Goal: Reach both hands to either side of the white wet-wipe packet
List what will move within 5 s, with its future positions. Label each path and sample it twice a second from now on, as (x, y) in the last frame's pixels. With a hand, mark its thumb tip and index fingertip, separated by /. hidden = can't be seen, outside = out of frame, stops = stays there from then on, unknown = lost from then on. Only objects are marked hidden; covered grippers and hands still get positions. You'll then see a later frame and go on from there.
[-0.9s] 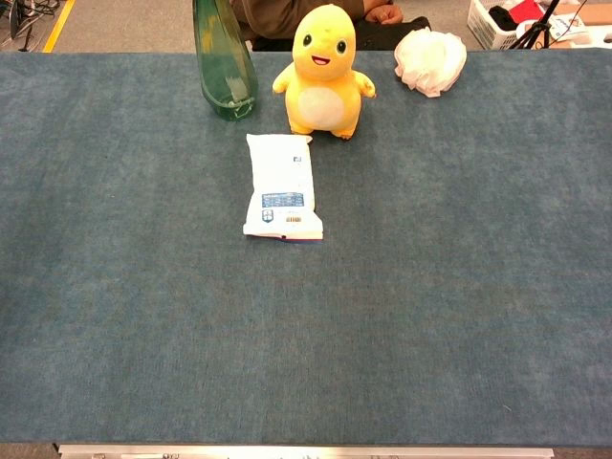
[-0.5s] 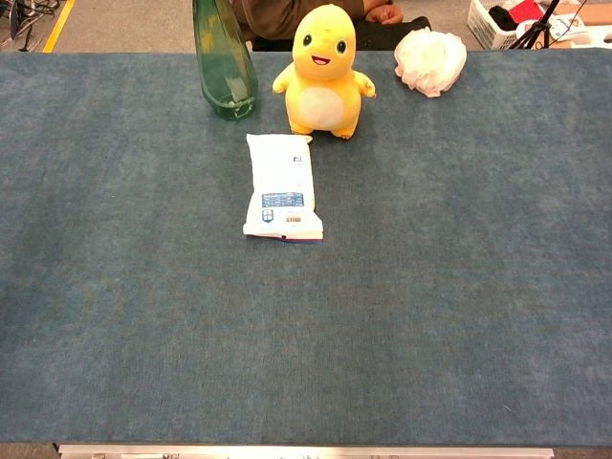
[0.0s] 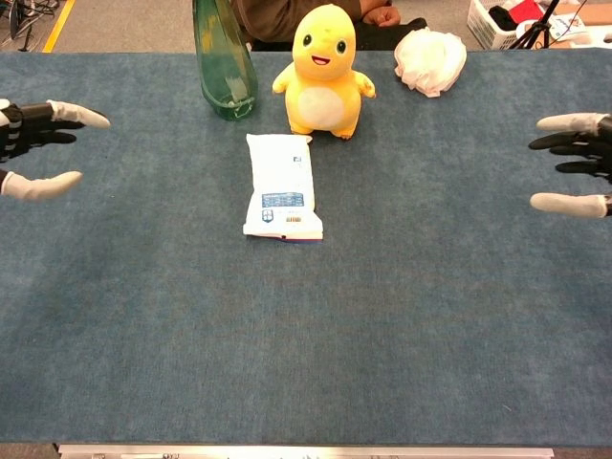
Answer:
left robot hand: (79, 176)/(108, 124) (147, 180)/(174, 144) (209, 171)/(237, 142) (219, 171)/(241, 142) (236, 175)/(257, 144) (255, 182)/(274, 150) (260, 183)/(277, 152) (256, 181)/(273, 151) stops
right robot hand: (533, 201)/(538, 125) (470, 200)/(460, 159) (454, 191)/(444, 153) (446, 193)/(442, 151) (429, 191)/(429, 148) (415, 190)/(419, 150) (396, 189)/(402, 151) (373, 188)/(380, 151) (356, 189)/(366, 152) (351, 190)/(361, 154) (351, 188)/(361, 152)

